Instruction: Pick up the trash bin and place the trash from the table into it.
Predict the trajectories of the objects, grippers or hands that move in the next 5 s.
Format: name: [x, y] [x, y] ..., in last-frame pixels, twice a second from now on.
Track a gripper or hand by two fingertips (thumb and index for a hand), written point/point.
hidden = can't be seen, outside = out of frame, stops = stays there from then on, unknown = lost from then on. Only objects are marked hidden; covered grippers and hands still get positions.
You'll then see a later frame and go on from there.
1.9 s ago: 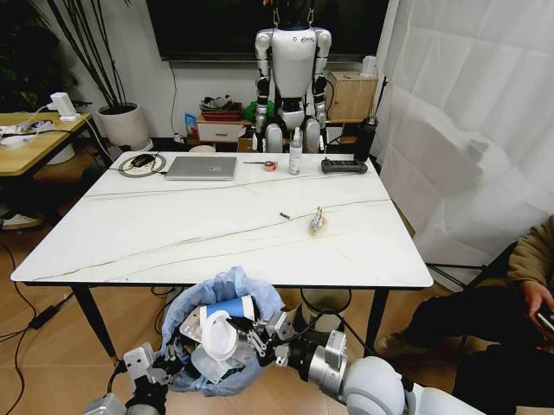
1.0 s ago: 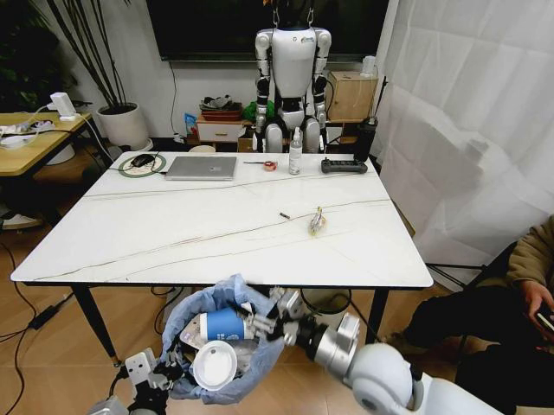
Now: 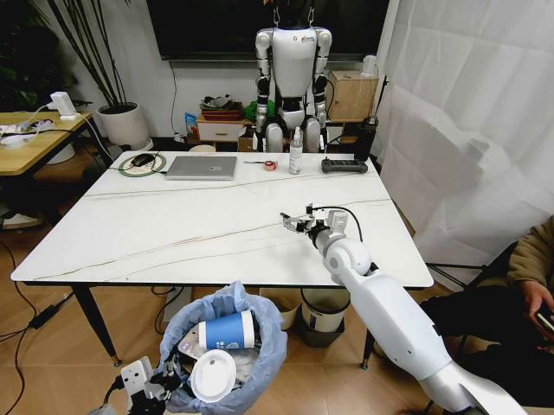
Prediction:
crumpled yellow and silver wrapper: hidden [317, 222] [317, 221] [317, 219] [287, 217] [239, 261] [200, 321] [204, 333] [208, 338] [212, 340] [213, 341]
blue and white paper cup: [228, 332] [226, 331] [226, 330] [225, 329] [225, 328] [224, 324] [222, 321] [222, 322] [223, 323] stops
robot's right gripper: [310, 216]/[285, 215] [325, 221]/[301, 221] [323, 222]/[312, 222] [316, 223]/[316, 223] [304, 209]/[304, 209] [218, 290]/[218, 290] [206, 337]/[206, 337] [213, 337]/[210, 341] [224, 322]/[209, 341] [240, 281]/[217, 306] [288, 195]/[262, 200]

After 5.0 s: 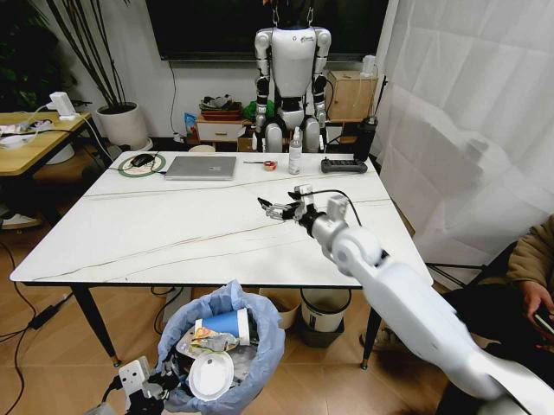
crumpled yellow and silver wrapper: [213, 341] [205, 341] [205, 340] [205, 339] [205, 338] [204, 338] [203, 337] [201, 336] [198, 335] stops
small dark battery: hidden hidden hidden hidden hidden [284, 215] [275, 207] [245, 213] [217, 252] [213, 286] [210, 314]
blue and white paper cup: [223, 328] [221, 328] [221, 327] [221, 326] [221, 326] [220, 326] [220, 325] [220, 322] [218, 317] stops
robot's right gripper: [288, 195]/[262, 200] [295, 206]/[272, 212] [300, 206]/[278, 212] [301, 214]/[279, 220] [294, 217]/[280, 221] [290, 221]/[288, 221] [286, 217]/[286, 217] [256, 204]/[256, 204] [212, 304]/[212, 304] [222, 321]/[222, 321] [225, 319]/[221, 325]

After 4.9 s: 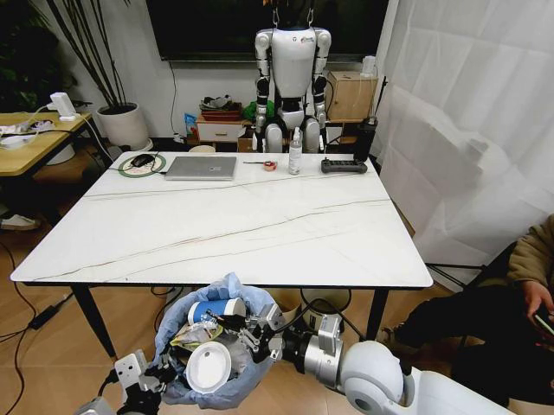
trash bin with blue liner: [217, 343] [221, 346] [225, 350] [224, 352] [222, 354] [222, 354] [220, 358] [216, 360] [211, 363] [206, 367] [204, 369]
white plastic cup lid: [209, 367] [211, 371] [213, 374] [212, 375] [210, 376] [210, 376] [208, 378] [204, 376] [200, 377] [196, 382] [194, 385]
crumpled yellow and silver wrapper: [197, 334] [198, 333] [200, 333] [200, 334] [200, 334] [200, 335] [198, 339] [195, 341] [191, 345] [187, 351] [185, 354]
blue and white paper cup: [217, 315] [222, 319] [227, 324] [227, 326] [226, 328] [226, 329] [224, 333] [219, 336] [213, 340] [208, 345] [206, 349]
human hand on the right: [552, 313]/[548, 335] [552, 313]/[548, 335] [552, 313]/[548, 335] [552, 313]/[548, 335] [552, 313]/[549, 335] [552, 313]/[549, 335] [552, 309]/[548, 330] [552, 303]/[550, 325] [552, 297]/[552, 318] outside outside
robot's left gripper: [168, 343]/[168, 343] [168, 344]/[169, 343] [174, 344]/[174, 344] [180, 341]/[180, 341] [174, 341]/[174, 341] [176, 342]/[176, 342] [175, 349]/[175, 349] [174, 350]/[174, 350] [171, 353]/[171, 353] [166, 359]/[167, 359] [166, 365]/[166, 365]
robot's right gripper: [224, 320]/[222, 323] [235, 303]/[219, 323] [347, 255]/[317, 264] [424, 296]/[387, 300] stops

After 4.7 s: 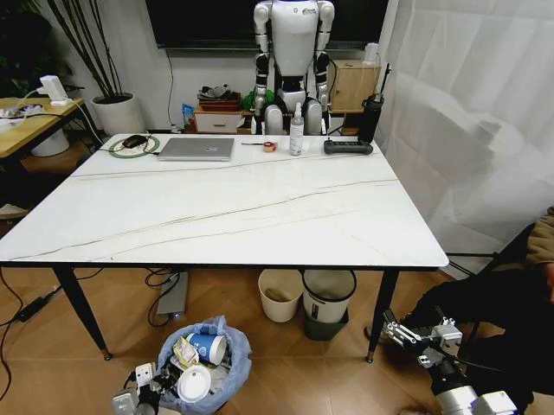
trash bin with blue liner: [204, 368] [204, 370] [203, 371] [203, 372] [203, 372] [202, 372] [202, 372] [201, 373] [200, 375] stops
white plastic cup lid: [194, 384] [194, 386] [194, 389] [194, 389] [194, 390] [193, 390] [193, 390] [193, 392] [192, 394] stops
crumpled yellow and silver wrapper: [185, 353] [185, 356] [184, 358] [184, 359] [184, 359] [183, 360] [183, 360] [183, 362] [183, 364] stops
blue and white paper cup: [207, 348] [206, 350] [205, 353] [205, 354] [205, 354] [204, 354] [204, 354] [204, 356] [203, 358] stops
robot's left gripper: [166, 361]/[166, 361] [166, 364]/[166, 364] [165, 367]/[165, 367] [165, 367]/[165, 367] [165, 368]/[165, 368] [165, 369]/[165, 369] [165, 369]/[165, 369] [166, 370]/[166, 370] [165, 373]/[165, 373] [164, 375]/[164, 375] [158, 378]/[168, 374]

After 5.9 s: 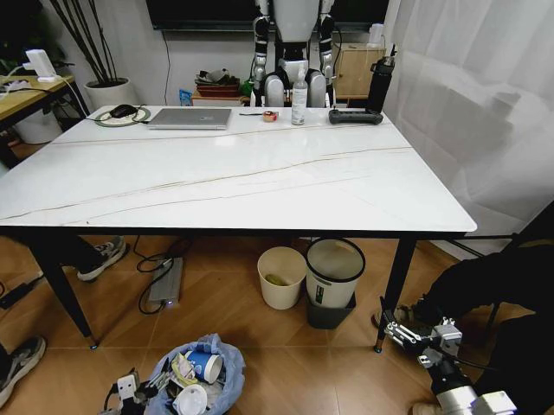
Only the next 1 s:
robot's left gripper: [135, 369]/[166, 359] [143, 318]/[179, 318] [144, 301]/[184, 304]

